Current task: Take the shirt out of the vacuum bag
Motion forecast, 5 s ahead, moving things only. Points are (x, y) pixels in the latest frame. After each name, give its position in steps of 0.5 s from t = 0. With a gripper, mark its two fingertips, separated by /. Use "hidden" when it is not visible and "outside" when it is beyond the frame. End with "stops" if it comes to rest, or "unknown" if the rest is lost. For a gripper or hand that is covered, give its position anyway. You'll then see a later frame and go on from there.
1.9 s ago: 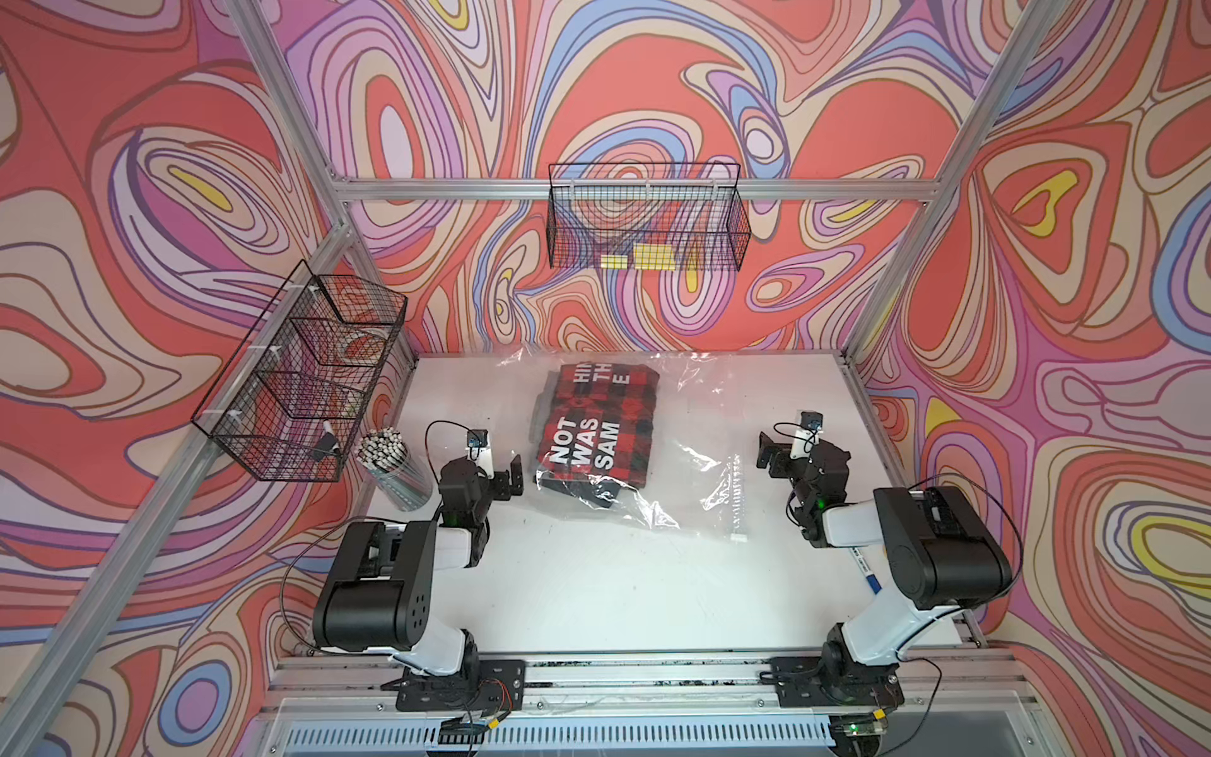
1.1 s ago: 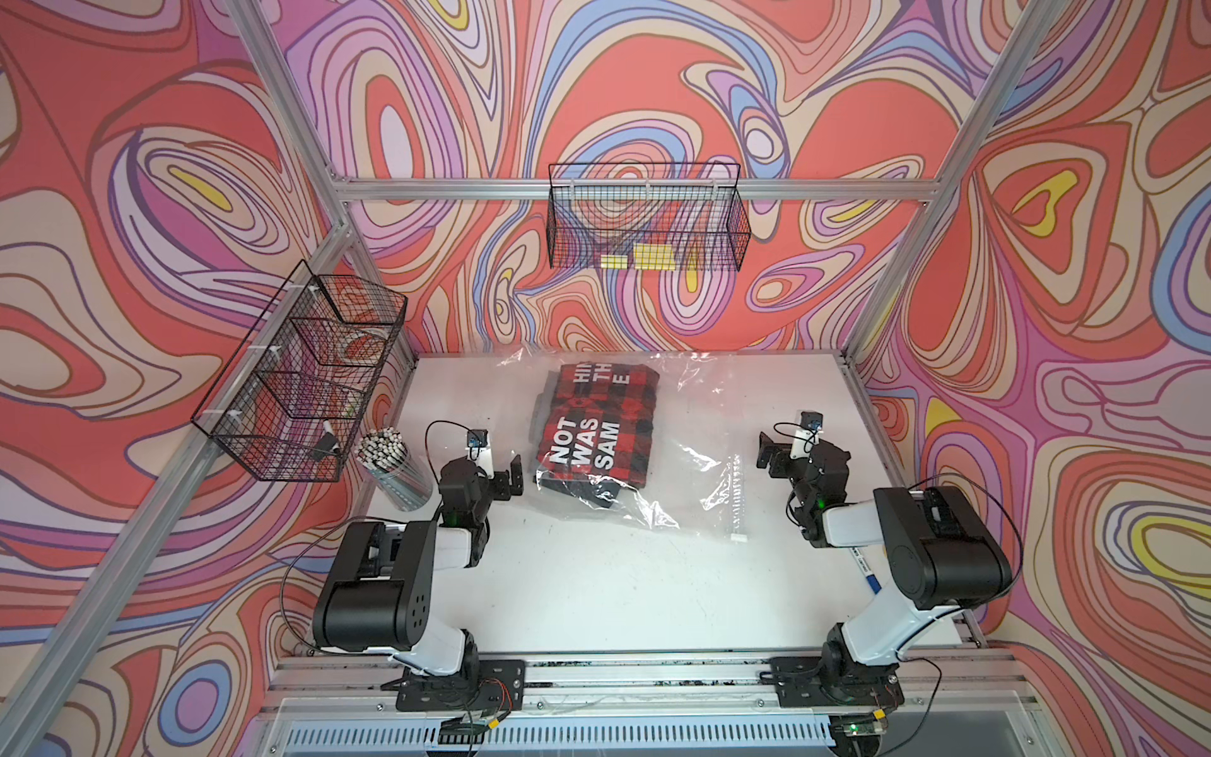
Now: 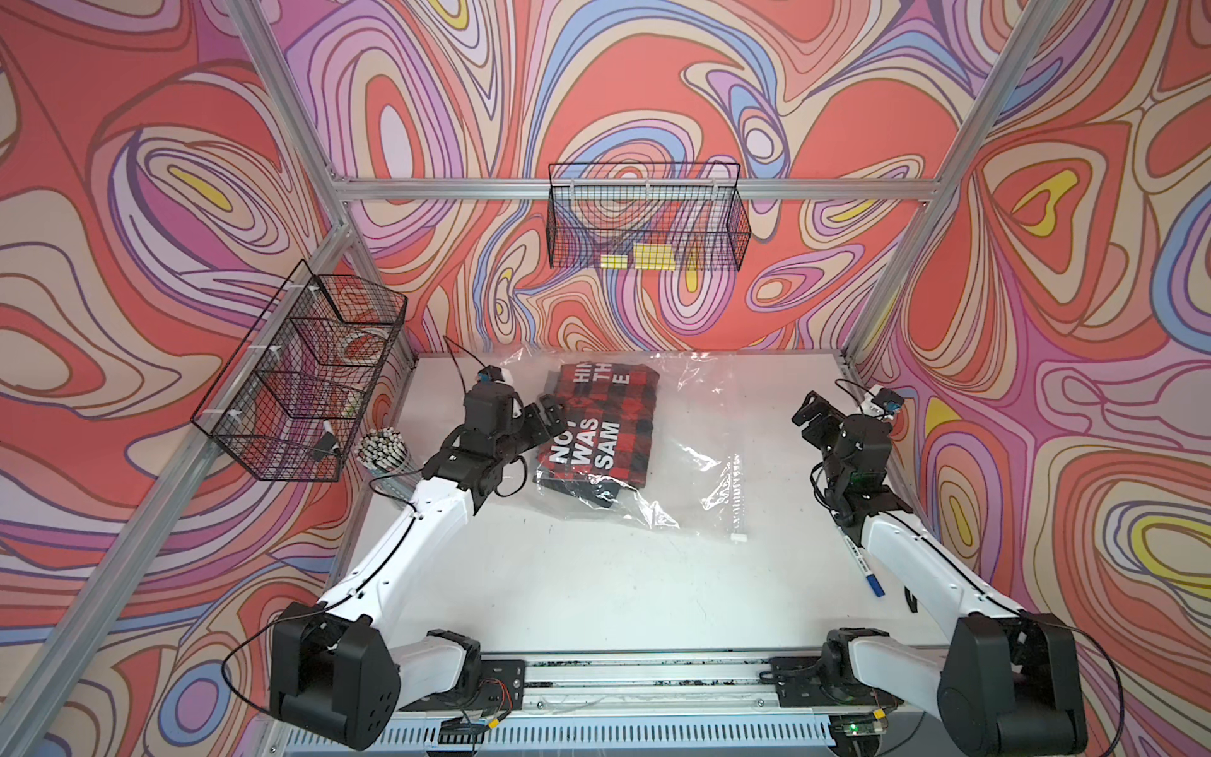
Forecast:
robot's left gripper: (526, 424)/(564, 406) (677, 403)/(723, 391) (714, 431)/(762, 431) (710, 425)/(755, 431) (705, 432)/(745, 441) (709, 441)/(718, 444) (692, 433)/(692, 433) (666, 455)/(666, 455) (664, 454)/(665, 454) (660, 466)/(661, 466) (661, 465)/(661, 465)
robot's right gripper: (811, 394)/(848, 421) (834, 395)/(875, 427) (856, 384)/(901, 419) (850, 382)/(896, 414) (842, 380)/(887, 410) (835, 379)/(878, 406) (821, 387)/(860, 415) (769, 429)/(798, 456) (683, 451)/(710, 472) (642, 444)/(666, 463) (627, 427)/(648, 445)

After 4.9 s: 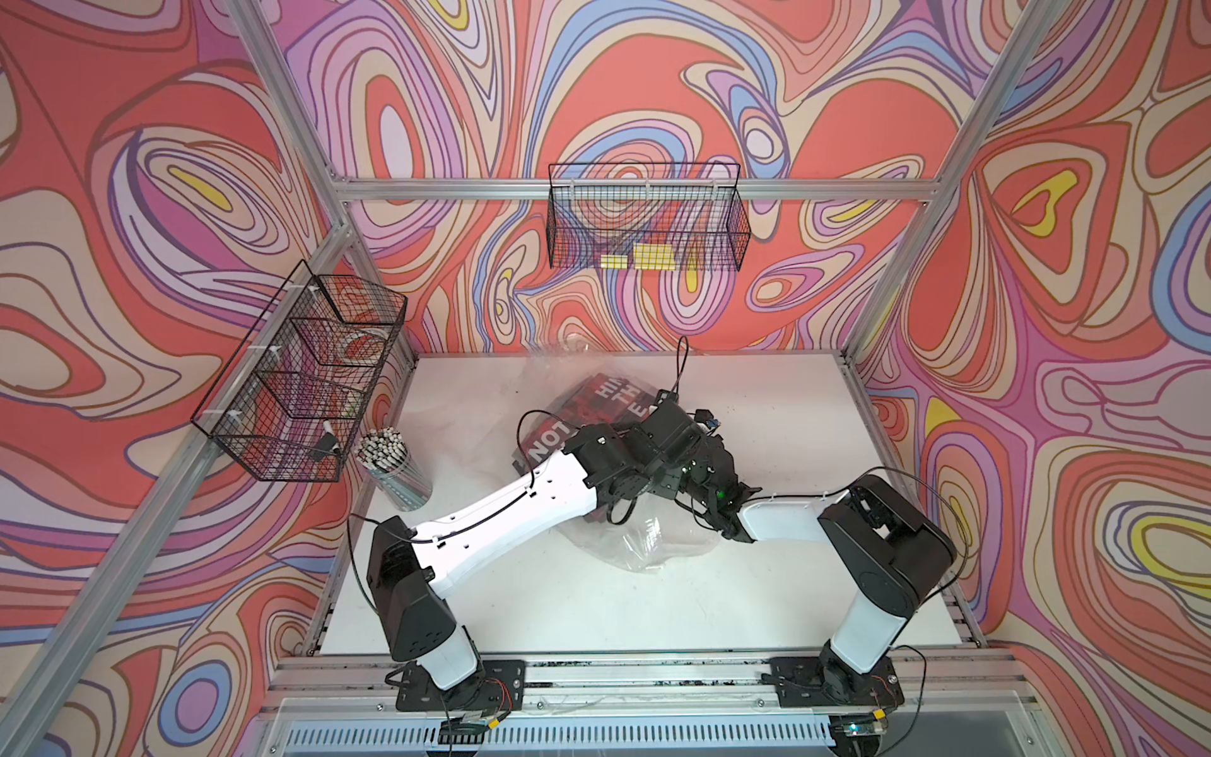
red plaid shirt with white lettering: (594, 433) (594, 433) (594, 435) (591, 435) (589, 437) (595, 447) (603, 463) (605, 469) stops
robot's right gripper: (631, 430)/(651, 448) (628, 440)/(650, 458) (615, 434)/(635, 450) (613, 436)/(622, 443) (616, 445)/(619, 447) (623, 448)/(626, 449) (639, 452)/(642, 454) (649, 464)/(652, 466) (626, 471)/(639, 476) (618, 475)/(638, 481) (625, 499)/(649, 506)

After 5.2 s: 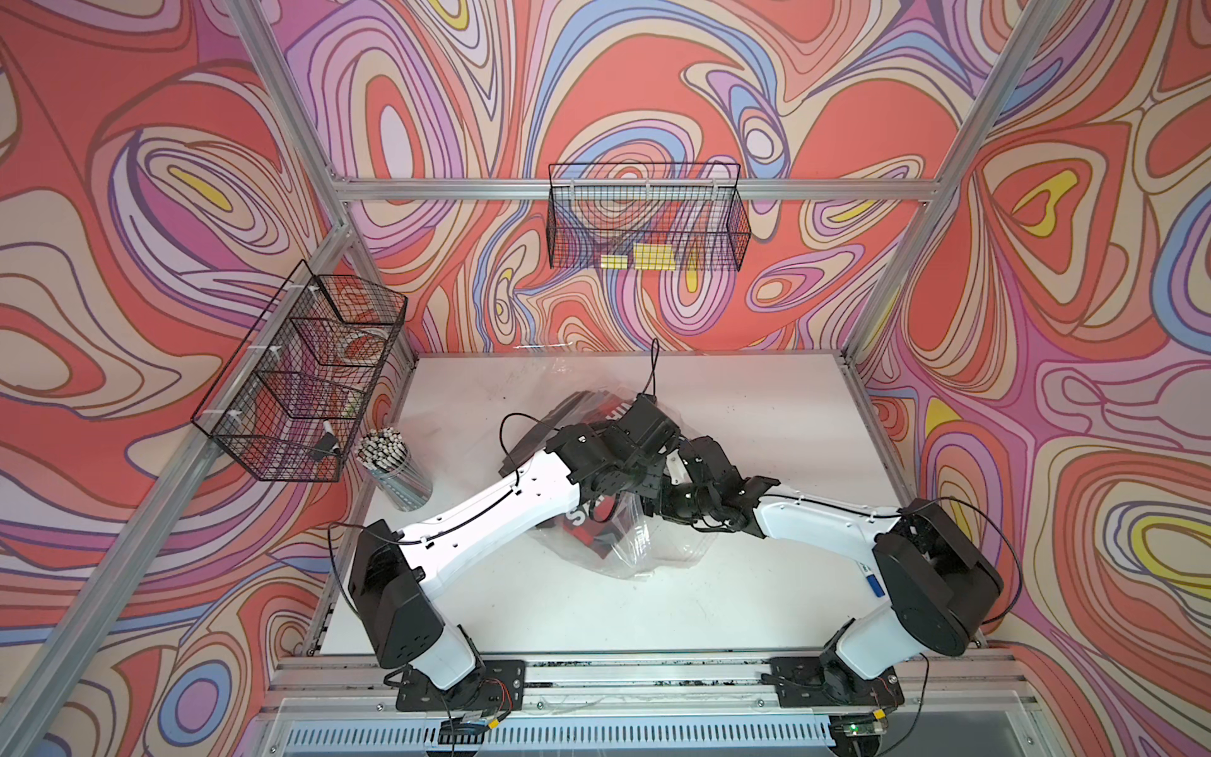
robot's right gripper: (626, 501)/(649, 508) (625, 491)/(646, 497) (627, 482)/(648, 489) (630, 471)/(649, 481) (626, 481)/(645, 492) (625, 485)/(645, 496) (626, 473)/(643, 485) (621, 471)/(634, 482) (605, 473)/(616, 481) (607, 473)/(609, 475) (624, 465)/(626, 467)

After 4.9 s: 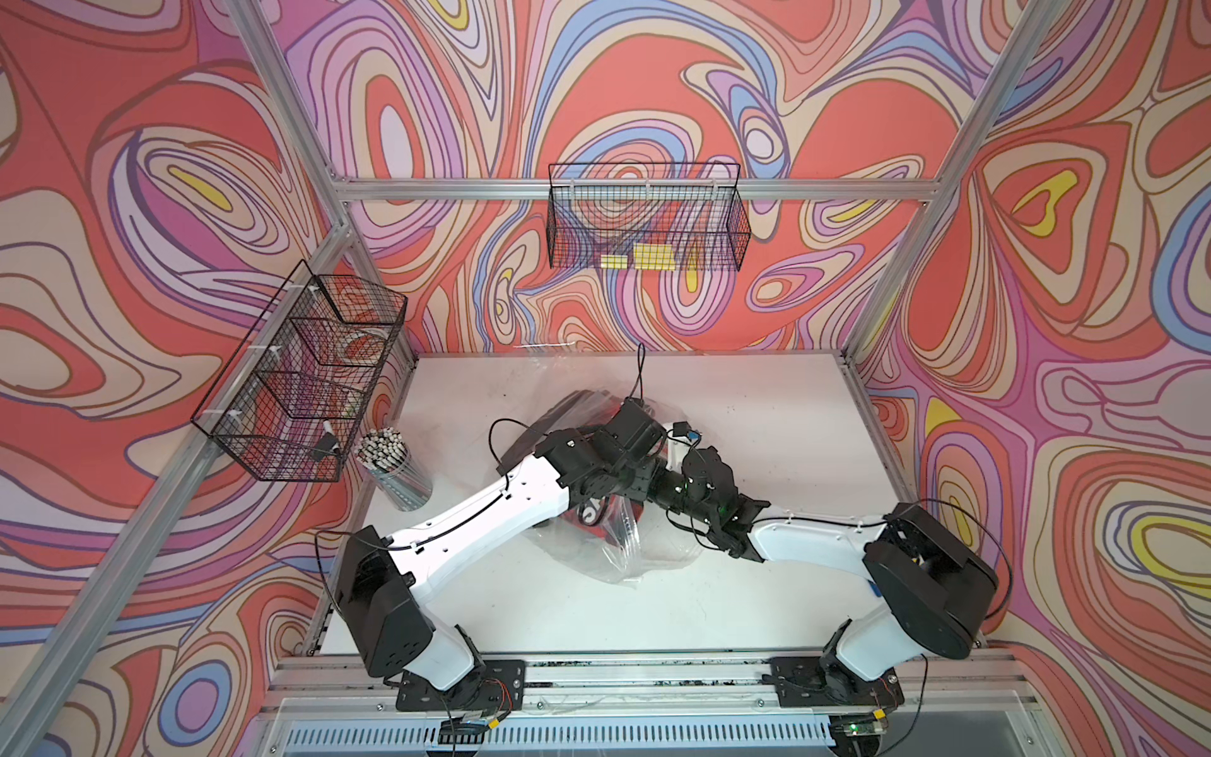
red plaid shirt with white lettering: (607, 477) (648, 495) (710, 490) (756, 442) (786, 416) (776, 390) (762, 400) (752, 424) (755, 428) (760, 431) (764, 431)
robot's right gripper: (617, 465)/(619, 466) (653, 480)/(655, 482) (723, 462)/(725, 463) (782, 414)/(786, 416) (809, 384)/(812, 387) (780, 356)/(782, 358) (750, 428)/(752, 430) (765, 434)/(768, 436) (764, 425)/(788, 447) (783, 399)/(810, 430) (732, 439)/(758, 466)

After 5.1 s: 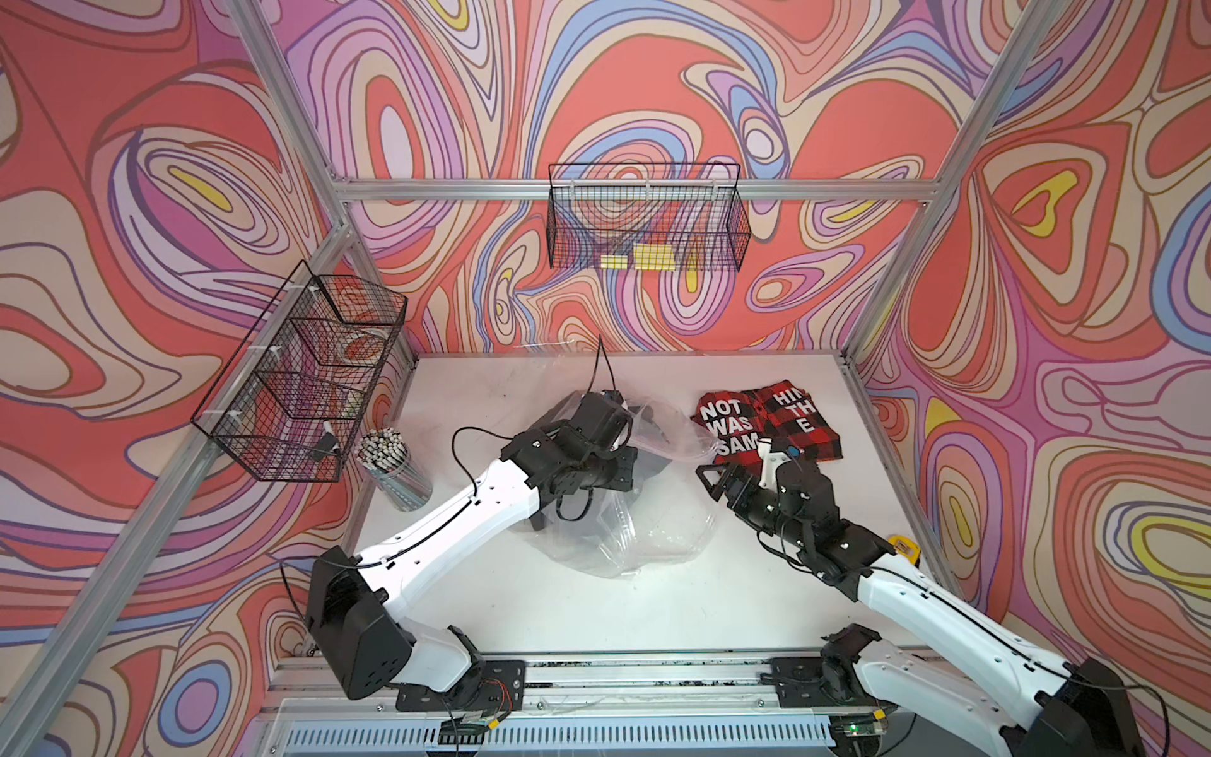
grey shirt: (588, 458) (587, 458) (585, 458) (583, 458) (581, 458) (581, 458) (595, 482) (609, 502) stops
robot's right gripper: (699, 468)/(726, 490) (629, 493)/(661, 507) (610, 475)/(638, 489) (607, 471)/(623, 485) (605, 472)/(614, 479) (606, 472)/(607, 473) (616, 471)/(617, 472) (634, 479)/(635, 480) (627, 492)/(629, 493) (622, 512)/(634, 517) (631, 516)/(645, 522)

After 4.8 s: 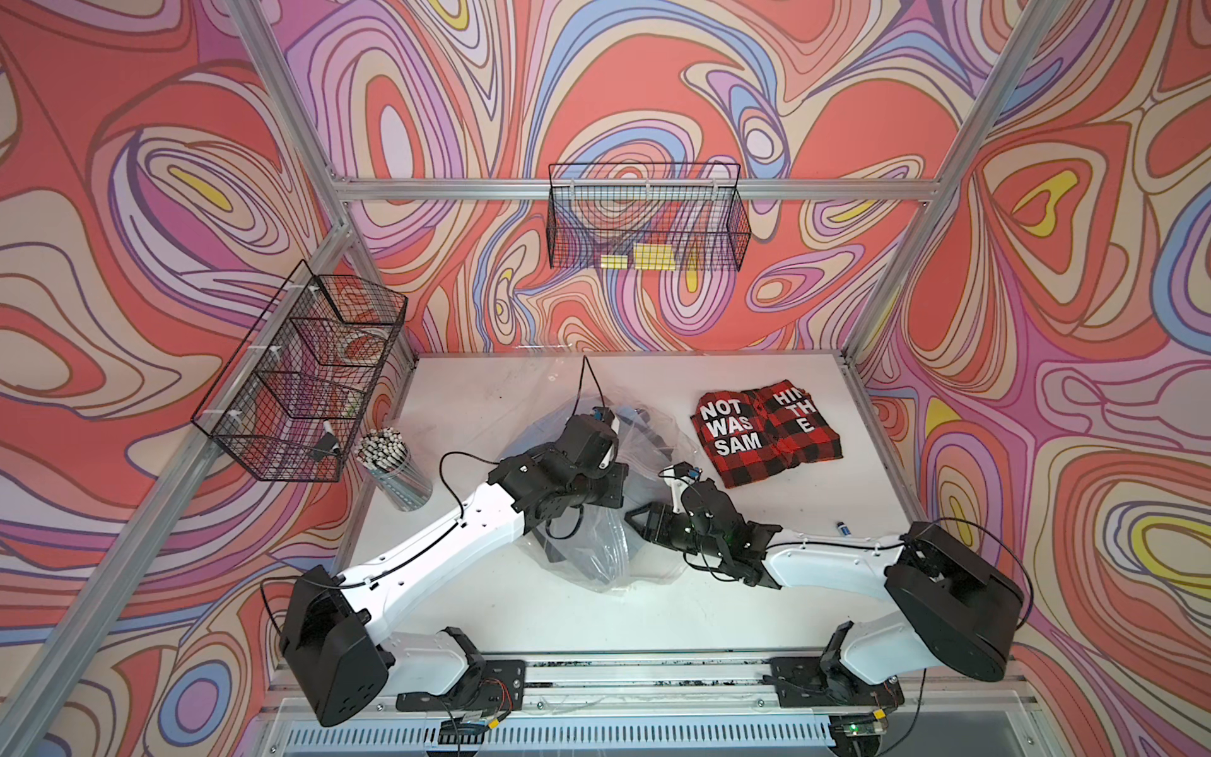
grey shirt: (605, 509) (611, 513) (611, 513) (605, 513) (611, 512) (630, 517) (640, 521) (645, 526) (648, 532) stops
robot's right gripper: (626, 517)/(640, 522) (636, 519)/(652, 525) (633, 515)/(648, 522) (616, 501)/(627, 508) (615, 493)/(617, 495) (645, 494)/(647, 495) (673, 500)/(675, 501) (658, 511)/(660, 512) (659, 520)/(671, 527) (672, 538)/(685, 544) (673, 551)/(687, 558)

